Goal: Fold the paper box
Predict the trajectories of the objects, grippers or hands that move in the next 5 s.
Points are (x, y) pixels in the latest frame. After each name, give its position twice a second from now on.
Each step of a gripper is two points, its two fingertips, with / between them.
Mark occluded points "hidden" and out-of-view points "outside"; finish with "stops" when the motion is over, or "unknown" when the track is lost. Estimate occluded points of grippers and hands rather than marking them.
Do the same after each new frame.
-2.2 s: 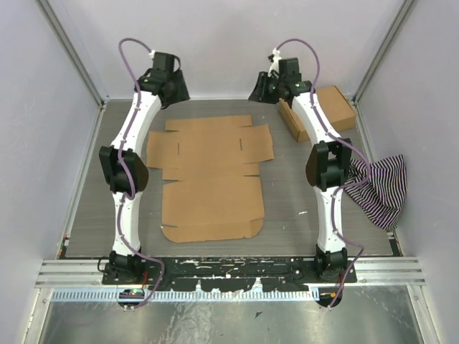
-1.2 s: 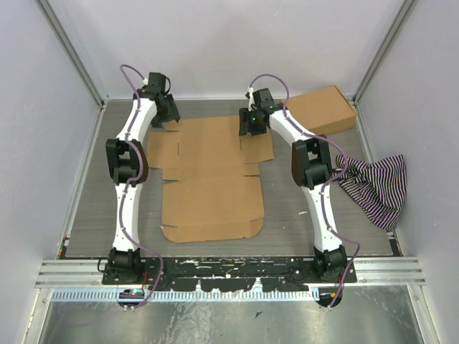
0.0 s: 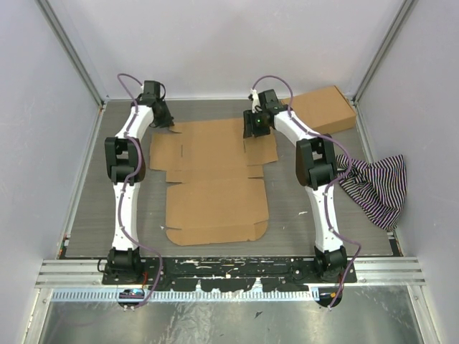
flat brown cardboard box blank: (214, 180) (225, 195) (222, 206) (222, 206) (222, 206) (222, 205) (224, 204) (227, 204) (228, 204) stops
robot's left gripper: (171, 125)/(172, 125) (184, 129)/(184, 129) (177, 143)/(177, 143) (178, 140)/(178, 140) (181, 140)/(181, 140) (182, 138)/(182, 138) (190, 137)/(190, 137) (197, 140)/(203, 140) (200, 143)/(207, 141) (205, 139)/(211, 137) (204, 143)/(211, 141)
robot's right gripper: (244, 138)/(254, 136) (244, 141)/(257, 140) (258, 129)/(274, 132) (249, 141)/(263, 144) (249, 143)/(262, 145) (248, 141)/(259, 143) (239, 140)/(250, 140) stops

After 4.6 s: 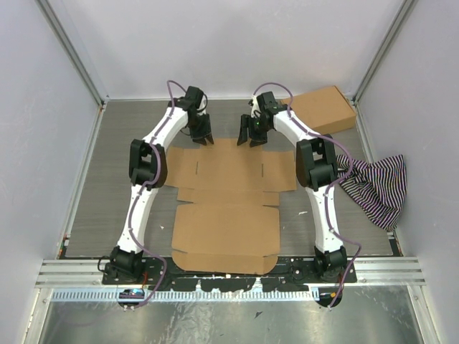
flat brown cardboard box blank: (228, 204) (232, 201) (232, 200) (232, 200) (232, 200) (232, 200) (232, 200) (234, 199) (231, 195) (228, 192) (229, 190)
robot's left gripper: (206, 144)/(212, 142) (198, 142)/(208, 139) (174, 160)/(187, 156) (176, 188)/(188, 184) (180, 193)/(192, 187) (183, 200)/(194, 196) (180, 199)/(192, 195) (186, 195)/(191, 194) (189, 185)/(189, 185) (185, 186)/(185, 186) (185, 187)/(185, 187)
robot's right gripper: (238, 145)/(249, 147) (237, 140)/(251, 142) (263, 146)/(282, 148) (265, 185)/(284, 189) (266, 192)/(285, 196) (265, 193)/(284, 196) (265, 193)/(284, 197) (263, 188)/(282, 191) (264, 184)/(283, 187) (262, 188)/(281, 192) (256, 184)/(274, 186)

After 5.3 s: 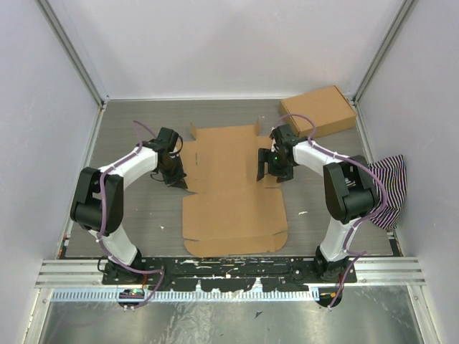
robot's left gripper: (186, 187)/(186, 187) (185, 187)/(185, 187) (185, 189)/(185, 189) (183, 187)/(183, 187) (186, 187)/(186, 187) (188, 186)/(188, 186) (188, 186)/(188, 186) (188, 185)/(188, 185) (188, 183)/(188, 183) (191, 179)/(194, 178) (196, 179)/(203, 177)
robot's right gripper: (258, 180)/(277, 181) (264, 178)/(283, 179) (260, 177)/(278, 179) (257, 174)/(275, 177) (241, 168)/(256, 171) (238, 177)/(254, 179) (272, 171)/(289, 175) (269, 178)/(282, 182) (257, 174)/(271, 176) (248, 178)/(262, 180) (245, 178)/(259, 180)

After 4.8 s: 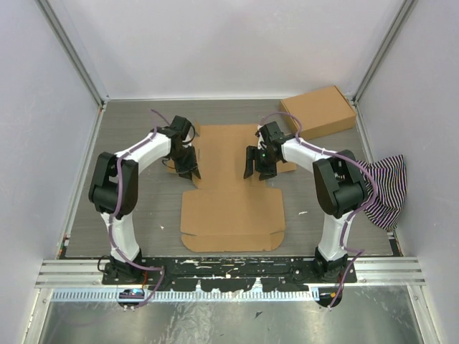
flat brown cardboard box blank: (232, 186) (232, 186) (230, 186) (230, 186) (230, 186) (231, 183) (230, 174) (225, 168) (218, 164) (217, 165) (216, 167)
robot's left gripper: (194, 179)/(199, 177) (202, 178)/(209, 176) (200, 167)/(208, 165) (183, 127)/(190, 124) (189, 127)/(195, 125) (195, 126)/(195, 126) (188, 92)/(188, 92) (192, 104)/(192, 104) (193, 95)/(193, 95) (194, 95)/(194, 95) (185, 92)/(191, 92)
robot's right gripper: (245, 178)/(259, 179) (245, 178)/(259, 179) (243, 176)/(258, 178) (242, 158)/(257, 158) (255, 149)/(271, 150) (263, 144)/(279, 146) (265, 127)/(281, 129) (270, 101)/(287, 102) (268, 105)/(281, 107) (269, 115)/(271, 115) (269, 119)/(269, 119)

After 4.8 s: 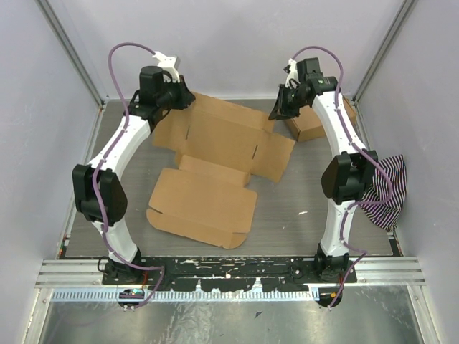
flat brown cardboard box blank: (214, 168) (219, 166) (216, 168) (211, 173) (207, 176) (205, 178) (202, 186) (200, 184) (200, 171) (199, 157) (197, 156)
robot's left gripper: (192, 96)/(194, 96) (171, 99)/(180, 97) (159, 124)/(168, 122) (159, 122)/(167, 121) (161, 119)/(169, 118) (163, 114)/(171, 114) (170, 119)/(170, 119) (166, 134)/(166, 134) (173, 103)/(173, 103) (176, 114)/(176, 114) (177, 117)/(177, 117)
robot's right gripper: (269, 119)/(269, 119) (263, 115)/(263, 115) (260, 123)/(260, 123) (255, 130)/(255, 130) (254, 132)/(254, 132) (252, 134)/(252, 134) (248, 135)/(250, 133) (254, 117)/(267, 113) (279, 120)/(290, 120) (262, 148)/(271, 146) (258, 161)/(266, 156)

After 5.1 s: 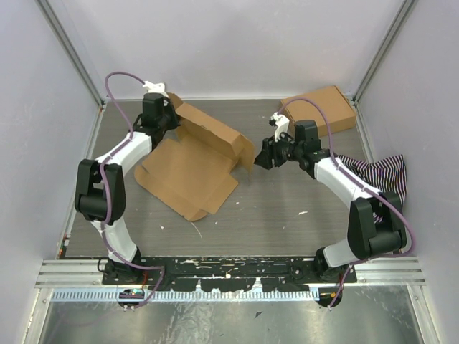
flat brown cardboard box blank: (196, 156) (197, 156) (201, 151) (205, 147) (210, 142) (210, 142) (210, 142) (211, 145) (218, 170) (217, 199) (217, 199)
robot's left gripper: (177, 118)/(177, 118) (177, 119)/(177, 119) (177, 120)/(177, 120) (177, 125)/(177, 125) (175, 132)/(175, 132) (175, 111)/(179, 110) (173, 129)/(178, 128) (173, 128)/(178, 127) (166, 123)/(172, 122) (165, 126)/(172, 125) (163, 138)/(169, 138)
robot's right gripper: (254, 161)/(262, 156) (241, 162)/(247, 155) (235, 158)/(242, 151) (235, 144)/(241, 139) (239, 142)/(248, 136) (250, 105)/(263, 106) (242, 139)/(254, 140) (248, 140)/(248, 140) (255, 160)/(255, 160) (252, 177)/(252, 177) (252, 177)/(253, 177)

